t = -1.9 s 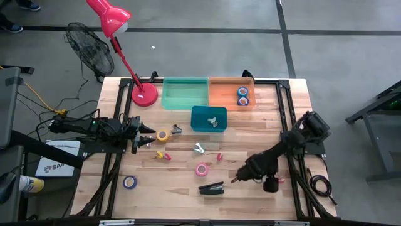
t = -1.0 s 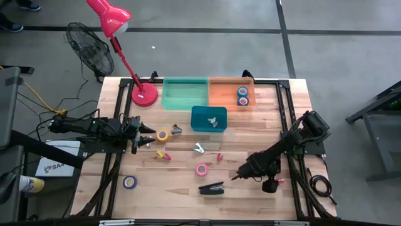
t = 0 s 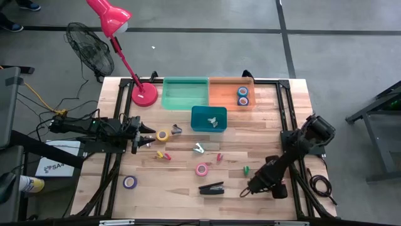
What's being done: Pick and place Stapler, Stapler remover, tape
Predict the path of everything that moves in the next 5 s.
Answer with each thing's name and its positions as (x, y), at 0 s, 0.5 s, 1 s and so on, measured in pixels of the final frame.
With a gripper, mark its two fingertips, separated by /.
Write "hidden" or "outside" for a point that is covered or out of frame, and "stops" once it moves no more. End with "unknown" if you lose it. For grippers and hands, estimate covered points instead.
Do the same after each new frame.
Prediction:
robot's right gripper: (282, 187)/(280, 175) (282, 186)/(279, 175) (281, 186)/(278, 175) (278, 187)/(275, 176) (277, 186)/(275, 177) (276, 185)/(275, 179) (274, 183)/(274, 180) (274, 182)/(274, 181) (266, 177)/(266, 176) (246, 163)/(246, 162) (227, 145)/(227, 144)

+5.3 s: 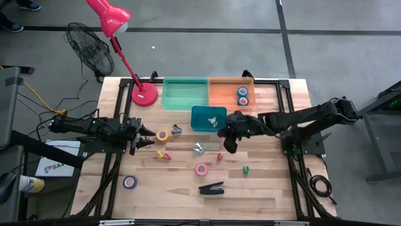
pink staple remover: (219, 134) (210, 119) (210, 110) (209, 104) (207, 103) (207, 103) (207, 104) (205, 103) (205, 102) stops
robot's left gripper: (156, 135)/(155, 142) (156, 132)/(156, 138) (156, 124)/(156, 130) (159, 114)/(160, 121) (180, 102)/(183, 110) (201, 99)/(203, 107) (205, 99)/(208, 108) (205, 99)/(207, 107) stops
robot's right gripper: (217, 133)/(218, 132) (211, 117)/(211, 116) (209, 107)/(209, 106) (208, 101)/(209, 100) (208, 100)/(208, 99) (211, 99)/(210, 98) (208, 101)/(208, 100) (205, 101)/(205, 100) (205, 100)/(205, 98) stops

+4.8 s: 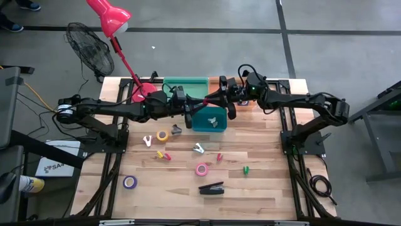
pink staple remover: (206, 102) (201, 98) (193, 92) (185, 86) (186, 86) (188, 90) (191, 93) stops
robot's left gripper: (205, 101)/(206, 104) (204, 100)/(205, 102) (191, 93)/(193, 94) (184, 89)/(186, 88) (185, 87)/(186, 86) (185, 91)/(187, 89) (185, 92)/(188, 89) (191, 83)/(193, 82) (177, 89)/(180, 90) (174, 109)/(176, 114) (177, 118)/(177, 124)
robot's right gripper: (205, 99)/(205, 98) (205, 100)/(205, 95) (208, 91)/(207, 86) (208, 91)/(208, 87) (208, 93)/(208, 88) (208, 93)/(208, 89) (208, 93)/(209, 89) (209, 94)/(209, 90) (216, 93)/(217, 89) (222, 93)/(223, 89) (223, 95)/(224, 90)

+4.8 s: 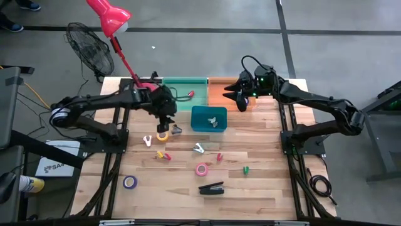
robot's left gripper: (174, 116)/(174, 122) (178, 119)/(178, 128) (179, 124)/(177, 134) (178, 124)/(176, 133) (178, 124)/(175, 133) (176, 124)/(173, 135) (176, 126)/(174, 134) (176, 128)/(175, 132) (178, 125)/(177, 129) (180, 113)/(180, 117) (196, 112)/(196, 116)

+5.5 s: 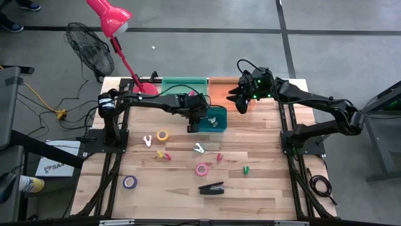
robot's left gripper: (200, 116)/(200, 120) (201, 115)/(201, 122) (201, 111)/(201, 121) (190, 104)/(190, 115) (181, 101)/(183, 112) (171, 106)/(173, 116) (165, 109)/(168, 119) stops
robot's right gripper: (226, 97)/(228, 93) (226, 97)/(228, 93) (226, 98)/(228, 94) (234, 107)/(236, 105) (243, 123)/(247, 122) (244, 137)/(249, 136) (248, 157)/(253, 157) (244, 168)/(250, 168) (243, 169)/(249, 169) (245, 168)/(247, 168) (231, 160)/(233, 160)

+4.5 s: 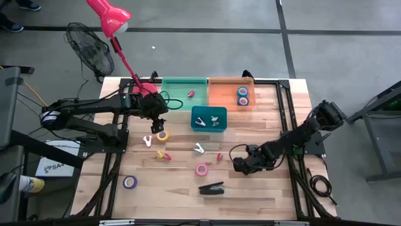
green staple remover: hidden hidden (214, 131) (212, 107) (214, 102) (214, 100) (211, 99) (206, 100) stops
robot's left gripper: (163, 110)/(166, 120) (163, 110)/(165, 120) (178, 113)/(180, 123) (192, 99)/(193, 109) (204, 96)/(204, 104) (205, 96)/(206, 103) (206, 96)/(206, 104) (206, 98)/(206, 106) (206, 99)/(206, 105) (206, 99)/(206, 103) (206, 100)/(206, 101)
robot's right gripper: (245, 168)/(247, 168) (231, 160)/(233, 160) (212, 129)/(212, 128) (210, 106)/(210, 105) (213, 102)/(212, 100) (213, 100)/(213, 98) (208, 98)/(207, 97) (204, 99)/(204, 98) stops

